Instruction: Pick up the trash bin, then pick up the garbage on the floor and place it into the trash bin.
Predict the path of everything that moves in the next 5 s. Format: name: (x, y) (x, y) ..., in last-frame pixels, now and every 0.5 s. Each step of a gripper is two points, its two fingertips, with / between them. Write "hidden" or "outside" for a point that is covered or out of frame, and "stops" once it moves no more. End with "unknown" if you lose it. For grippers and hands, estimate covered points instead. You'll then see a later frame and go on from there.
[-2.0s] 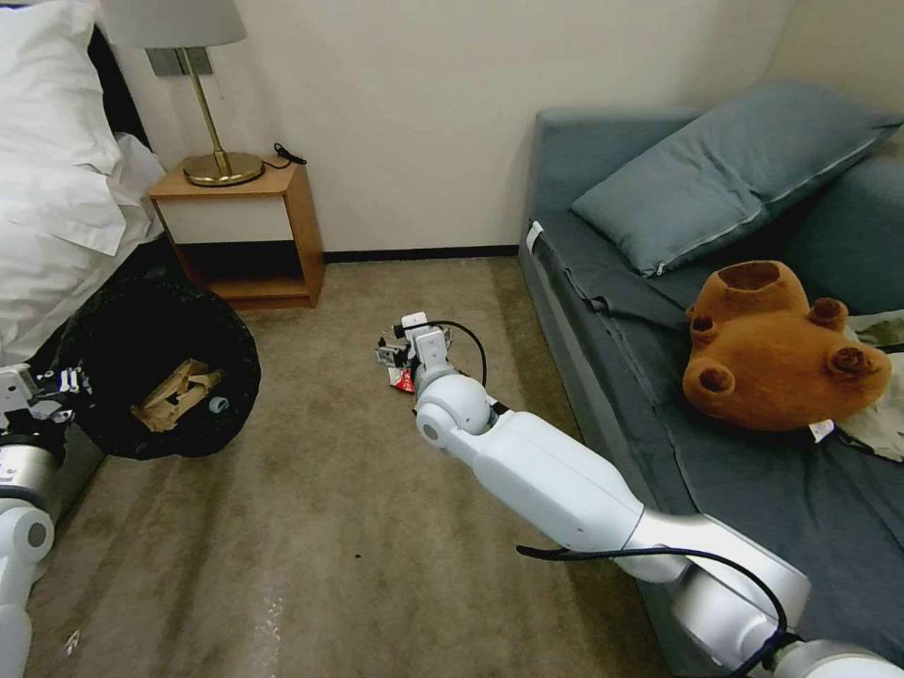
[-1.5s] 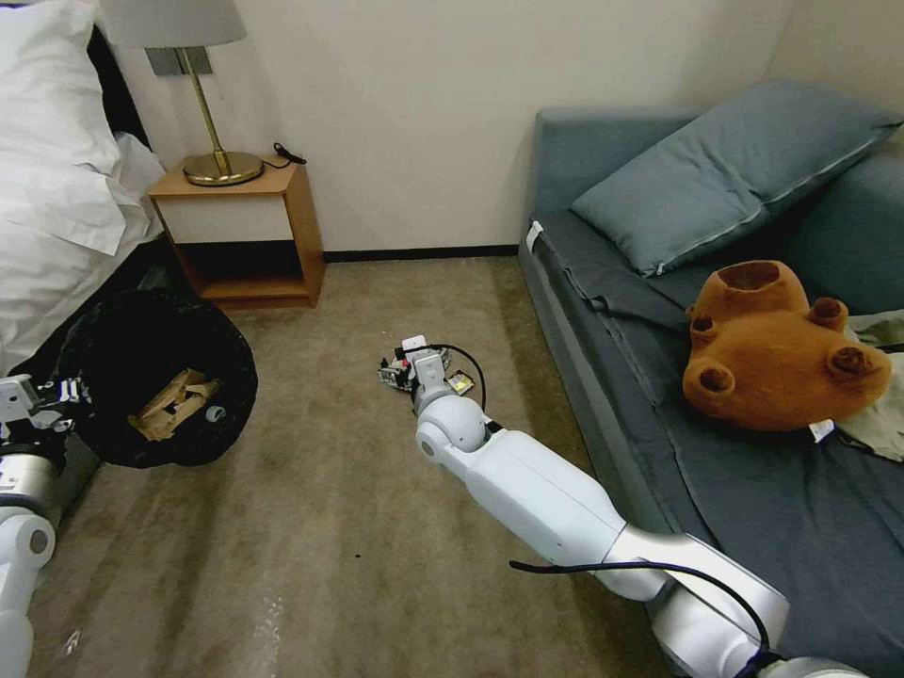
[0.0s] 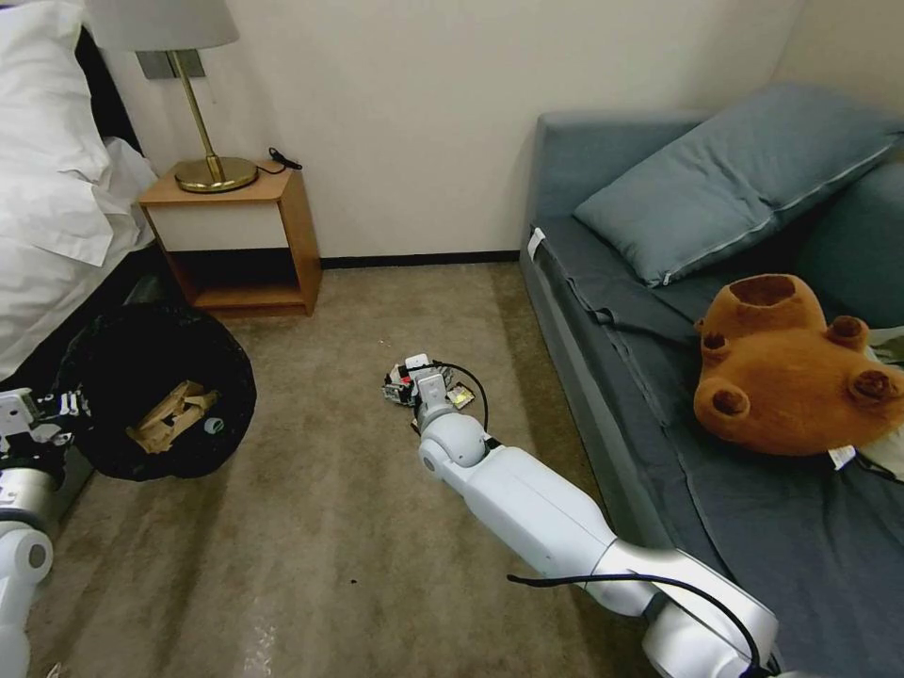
trash bin with black liner: (155, 390) (154, 403) (153, 404) (154, 400) (157, 408) (157, 418) (156, 428) (151, 446) (175, 450) stops
red and white wrapper: (401, 384) (400, 397) (398, 414) (398, 434) (397, 455) (394, 480) (393, 500) stops
yellow snack wrapper: (444, 410) (442, 422) (442, 439) (442, 463) (442, 489) (442, 516) (444, 537) stops
robot's left gripper: (75, 376)/(79, 375) (72, 388)/(76, 387) (71, 389)/(75, 388) (74, 385)/(78, 384) (76, 393)/(80, 392) (73, 401)/(78, 400) (71, 408)/(75, 407) (61, 435)/(66, 434) (100, 435)/(104, 434) stops
robot's right gripper: (434, 363)/(388, 377) (432, 371)/(387, 385) (433, 373)/(387, 388) (433, 375)/(389, 390) (434, 378)/(390, 393) (437, 383)/(393, 399) (436, 392)/(393, 411) (415, 429)/(376, 458) (416, 448)/(381, 481) (392, 455)/(358, 490) (388, 472)/(357, 510)

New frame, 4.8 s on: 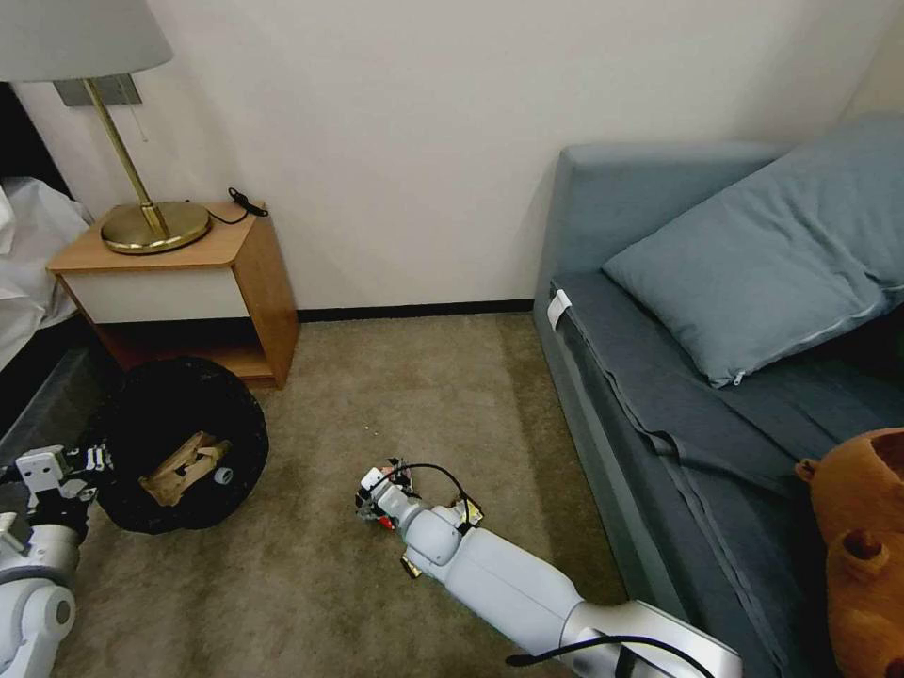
trash bin with black liner: (177, 445) (174, 447) (169, 447) (162, 445) (159, 446) (157, 447) (159, 445) (172, 434) (186, 419) stops
red and white wrapper: (393, 500) (393, 498) (399, 491) (408, 483) (412, 481) (406, 478) (372, 434) (332, 341) (202, 288) (181, 358) (178, 422)
robot's left gripper: (99, 428)/(103, 427) (95, 433)/(99, 432) (83, 431)/(88, 430) (78, 431)/(82, 430) (74, 434)/(79, 433) (70, 435)/(75, 434) (73, 431)/(78, 430) (84, 421)/(88, 420) (105, 403)/(109, 402) stops
robot's right gripper: (389, 461)/(357, 498) (398, 479)/(369, 516) (420, 477)/(393, 513) (421, 490)/(406, 510) (419, 500)/(419, 500) (414, 494)/(414, 495) (367, 450)/(367, 450) (375, 370)/(375, 370) (232, 314)/(231, 314) (154, 385)/(153, 385) (205, 438)/(195, 446)

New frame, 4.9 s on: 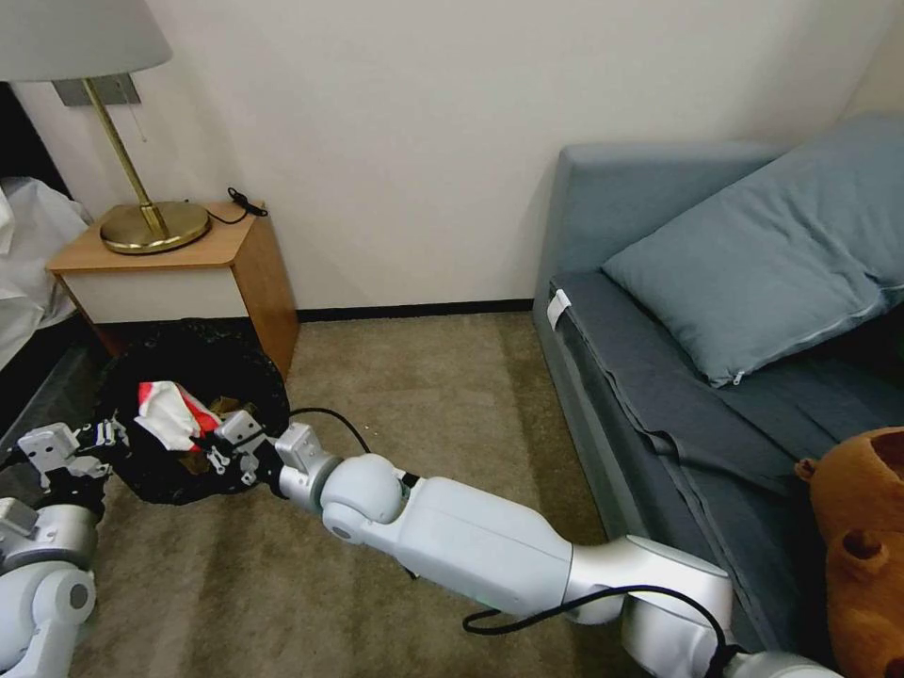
trash bin with black liner: (191, 412) (180, 418) (171, 426) (164, 434) (165, 435) (167, 439) (171, 444) (173, 447) (172, 447) (170, 448) (163, 451)
red and white wrapper: (178, 417) (177, 443) (172, 459) (165, 469) (168, 471) (170, 473) (173, 477) (175, 481) (173, 481) (170, 482) (165, 486)
robot's left gripper: (111, 401)/(115, 400) (107, 406)/(111, 405) (77, 415)/(81, 414) (80, 425)/(84, 423) (85, 427)/(89, 426) (86, 429)/(90, 428) (91, 438)/(95, 437) (94, 439)/(98, 438) (91, 437)/(95, 436) (91, 440)/(95, 439) (85, 443)/(89, 442)
robot's right gripper: (192, 435)/(192, 435) (218, 412)/(185, 442) (340, 361)/(310, 411) (400, 418)/(389, 467) (422, 452)/(426, 500) (443, 477)/(458, 524) (448, 500)/(465, 546) (450, 507)/(464, 552) (450, 499)/(461, 544) (448, 498)/(457, 540) (445, 512)/(449, 530)

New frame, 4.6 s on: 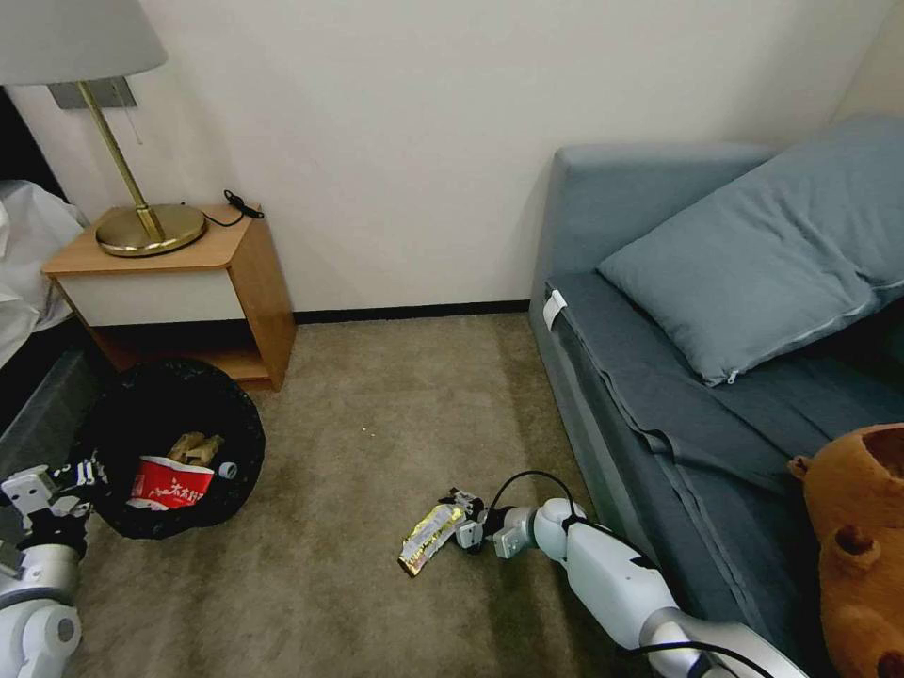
trash bin with black liner: (169, 448) (162, 451) (156, 452) (157, 449) (164, 446) (178, 440) (238, 409) (270, 398) (268, 402) (247, 408) (219, 417)
red and white wrapper: (169, 483) (163, 487) (159, 488) (160, 485) (167, 480) (178, 473) (238, 442) (273, 432) (272, 437) (255, 440) (232, 445)
yellow snack wrapper: (434, 534) (431, 528) (430, 515) (430, 484) (426, 439) (398, 345) (303, 285) (259, 320) (265, 386) (252, 411) (225, 419)
robot's left gripper: (90, 441)/(94, 440) (83, 444)/(87, 442) (71, 448)/(75, 447) (73, 445)/(78, 444) (80, 439)/(84, 437) (95, 431)/(99, 430) (173, 392)/(177, 392) (202, 381)/(205, 380) (198, 391)/(201, 390) (172, 407)/(174, 406) (138, 429)/(140, 427)
robot's right gripper: (447, 500)/(455, 537) (446, 516)/(448, 529) (444, 524)/(444, 525) (446, 500)/(446, 500) (443, 451)/(443, 451) (419, 350)/(419, 350) (319, 289)/(318, 289) (287, 348)/(286, 348) (286, 377)/(277, 388) (317, 323)/(278, 360) (338, 319)/(291, 366)

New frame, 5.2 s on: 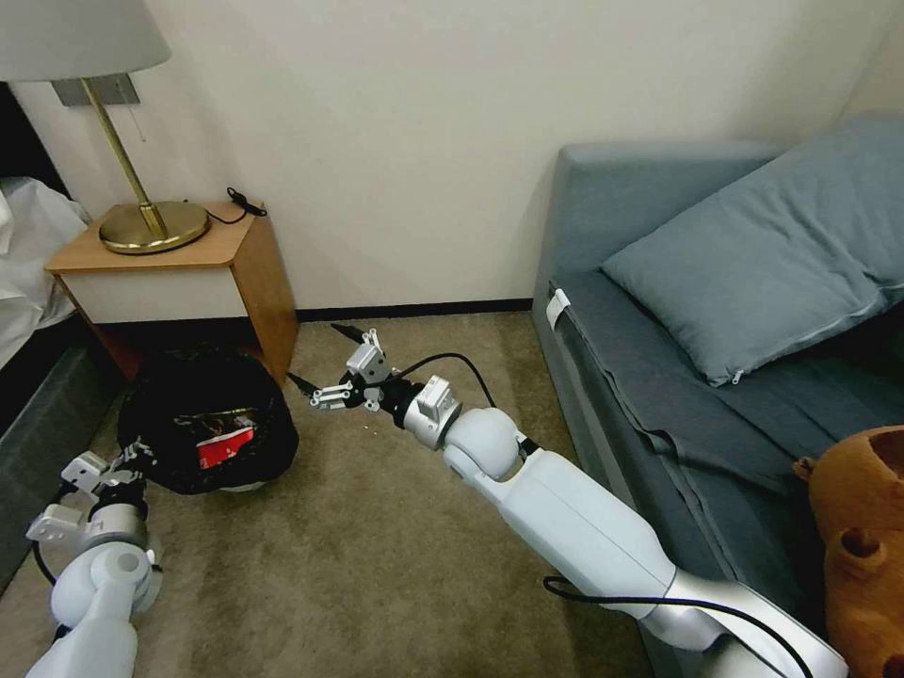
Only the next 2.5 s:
trash bin with black liner: (208, 421) (200, 433) (192, 446) (188, 453) stops
yellow snack wrapper: (215, 422) (207, 432) (199, 442) (195, 448) stops
robot's left gripper: (137, 434)/(139, 432) (128, 455)/(130, 453) (117, 461)/(137, 440) (77, 458)/(133, 426) (98, 401)/(164, 381) (132, 386)/(197, 372)
robot's right gripper: (335, 328)/(290, 377) (332, 345)/(290, 395) (336, 346)/(293, 395) (358, 328)/(308, 363) (412, 360)/(360, 379) (440, 361)/(388, 374)

